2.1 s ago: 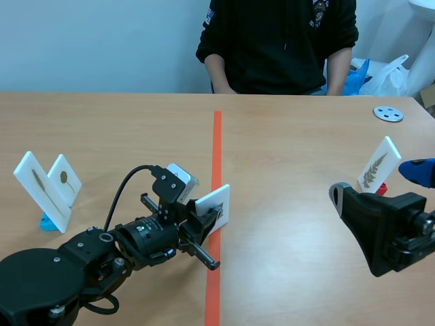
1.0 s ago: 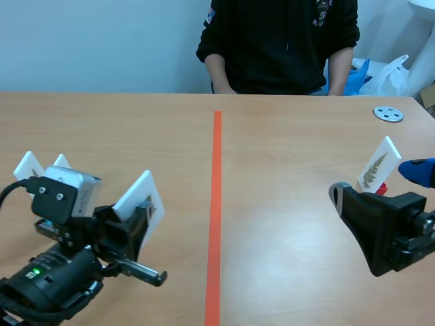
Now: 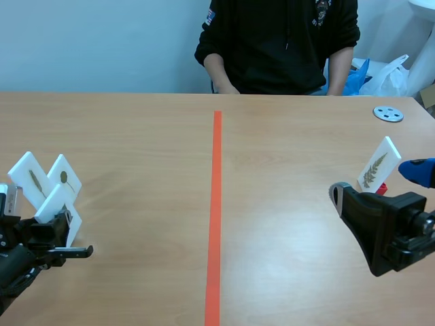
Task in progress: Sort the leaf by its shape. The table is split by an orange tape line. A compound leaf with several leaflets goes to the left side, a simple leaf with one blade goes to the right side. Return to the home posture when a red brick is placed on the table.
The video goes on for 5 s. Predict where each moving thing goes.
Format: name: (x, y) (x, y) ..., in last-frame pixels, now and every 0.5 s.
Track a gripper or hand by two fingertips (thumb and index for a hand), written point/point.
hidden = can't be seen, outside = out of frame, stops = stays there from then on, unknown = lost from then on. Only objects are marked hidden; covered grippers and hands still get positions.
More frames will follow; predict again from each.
white card with broad lobed leaf: (59, 217) (61, 222) (62, 226) (63, 230) stops
white fern card with yellow base: hidden hidden hidden hidden hidden hidden (277, 75) (225, 181) (211, 203) stops
hand on the left: outside outside outside outside outside outside (262, 81)/(266, 92) (231, 175)/(211, 181) (233, 205)/(192, 208) (239, 88)/(230, 88) outside
robot's left gripper: (60, 213)/(62, 213) (59, 220)/(62, 220) (49, 232)/(69, 231) (30, 202)/(51, 201) (27, 143)/(85, 158) (70, 166)/(131, 197) (67, 158)/(127, 183) stops
robot's right gripper: (338, 189)/(401, 169) (338, 189)/(401, 169) (338, 189)/(401, 169) (338, 189)/(401, 169) (338, 189)/(401, 169) (338, 189)/(401, 169) (338, 189)/(401, 169) (338, 190)/(401, 169) (339, 199)/(403, 173) (296, 208)/(346, 179) (229, 220)/(267, 183)

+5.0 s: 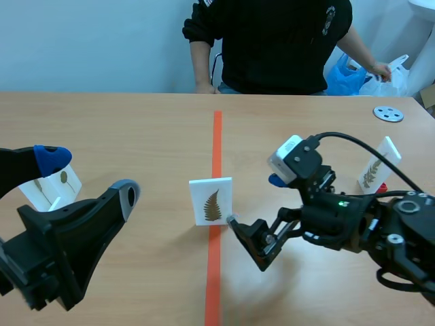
white fern card with yellow base: (211, 202) (211, 202) (204, 206) (225, 166) (301, 145) (362, 171) (374, 195) (382, 202) stops
red and green brick flower: hidden hidden hidden (370, 46) (321, 54) (253, 76) (228, 88) (230, 90) (230, 90) (231, 90) (256, 67)
hand on the left: outside outside outside (285, 68)/(288, 84) (285, 56)/(295, 64) (251, 65)/(265, 71) (226, 79)/(239, 85) (230, 79)/(241, 86) (229, 79)/(240, 86) (230, 80)/(241, 86) (259, 48)/(268, 64)
hand on the right: (379, 79)/(389, 80) outside outside (347, 42)/(355, 45) (340, 45)/(346, 49) (320, 75)/(325, 79) outside outside outside outside outside
robot's left gripper: (67, 158)/(127, 183) (67, 158)/(127, 183) (67, 158)/(127, 183) (67, 158)/(127, 183) (67, 158)/(127, 183) (67, 158)/(127, 183) (67, 158)/(127, 183) (67, 158)/(127, 183) (67, 158)/(127, 183) (65, 160)/(126, 186) (67, 167)/(128, 195)
robot's right gripper: (229, 220)/(267, 183) (183, 234)/(219, 195) (201, 217)/(206, 212) (214, 170)/(217, 167) (296, 148)/(300, 147) (366, 174)/(371, 174) (370, 199)/(374, 200) (371, 203)/(390, 204) (379, 156)/(423, 158) (367, 157)/(429, 142) (346, 180)/(410, 162)

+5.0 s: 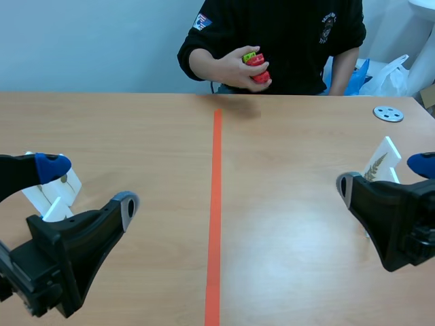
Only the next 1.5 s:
red and green brick flower: (256, 67) (215, 174) (214, 201) (215, 202)
hand on the left: (259, 48)/(268, 64) (243, 180)/(216, 167) (250, 214)/(204, 186) (247, 108)/(234, 91)
robot's right gripper: (346, 180)/(410, 162) (337, 182)/(401, 164) stops

